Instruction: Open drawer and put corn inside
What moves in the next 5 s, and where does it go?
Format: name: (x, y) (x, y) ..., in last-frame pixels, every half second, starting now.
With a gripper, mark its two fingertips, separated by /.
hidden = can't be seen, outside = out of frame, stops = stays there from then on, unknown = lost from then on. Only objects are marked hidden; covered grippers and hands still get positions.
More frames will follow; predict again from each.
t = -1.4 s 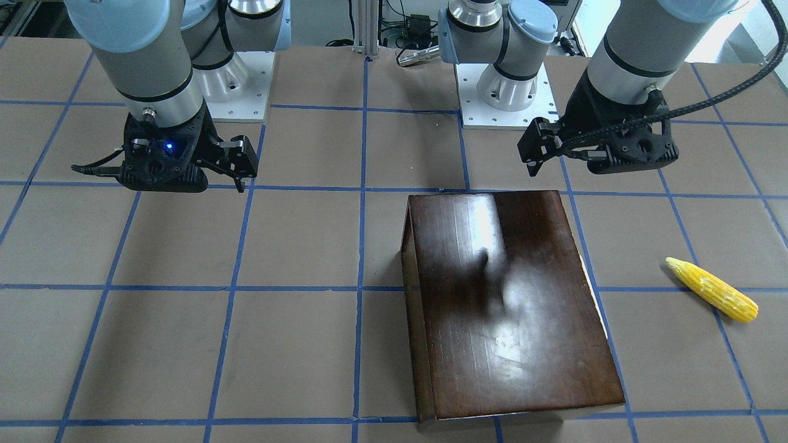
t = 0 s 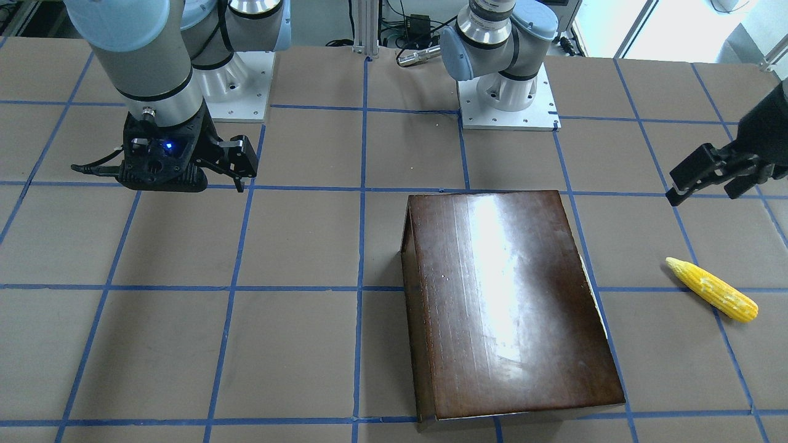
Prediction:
robot's left gripper: (723, 196)/(669, 202) (724, 253)/(673, 251) (677, 287)/(635, 283) (639, 295)/(602, 289) (625, 303)/(590, 294) (617, 306)/(583, 297) (610, 309)/(578, 301) (614, 311)/(582, 303) (621, 314)/(587, 305) (638, 317)/(602, 308) (649, 317)/(612, 308)

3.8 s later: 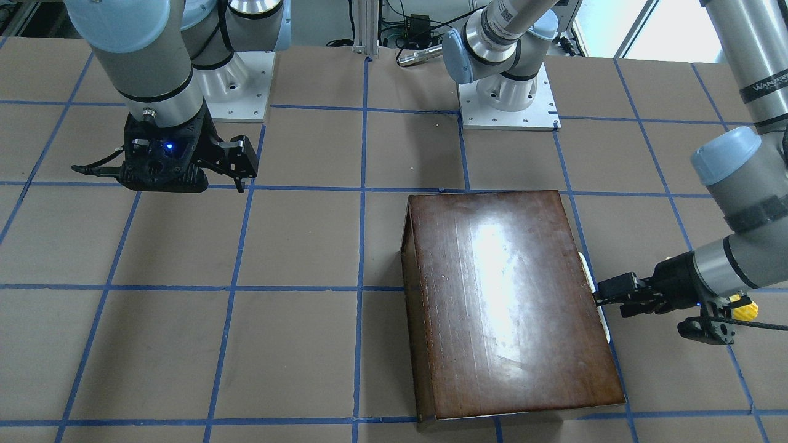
wooden drawer with white handle: (590, 298) (595, 298) (599, 299) (604, 299) (609, 299) (613, 300) stops
robot's left gripper: (618, 312)/(585, 304) (632, 316)/(597, 307) (643, 317)/(607, 309) (655, 318)/(619, 310) (664, 318)/(626, 309) (669, 318)/(631, 308) (680, 318)/(643, 309) (691, 320)/(653, 311) (705, 311)/(666, 302) (753, 294)/(716, 293) (767, 278)/(738, 294)

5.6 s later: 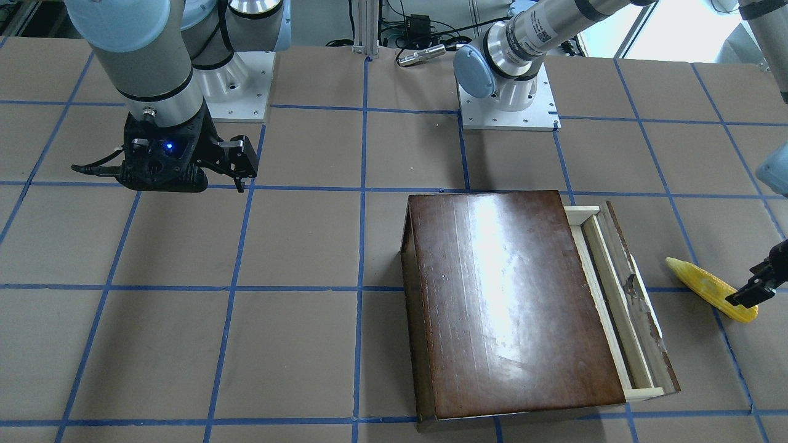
yellow corn cob: (713, 289) (724, 289) (735, 289) (747, 289) (714, 291) (679, 294) (643, 296) (627, 299) (615, 303) (606, 306) (603, 309)
robot's left gripper: (753, 275)/(731, 302) (736, 283)/(719, 310) (727, 293)/(719, 306) (761, 296)/(752, 307) outside/(781, 304) (729, 303)/(715, 307) (654, 312)/(641, 314) (630, 309)/(617, 309) (626, 312)/(612, 312) (641, 312)/(595, 312) (653, 308)/(601, 308)

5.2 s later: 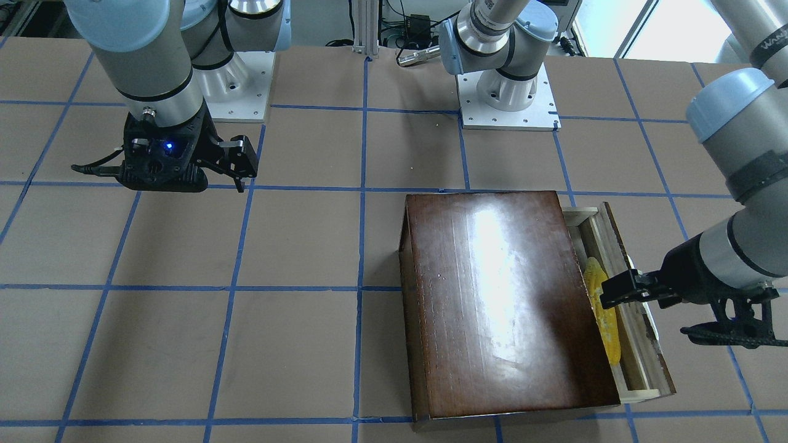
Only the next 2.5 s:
robot's left gripper: (655, 303)/(603, 304) (659, 287)/(603, 288) (605, 276)/(545, 273) (555, 256)/(494, 248) (552, 242)/(491, 234) (558, 240)/(497, 233)

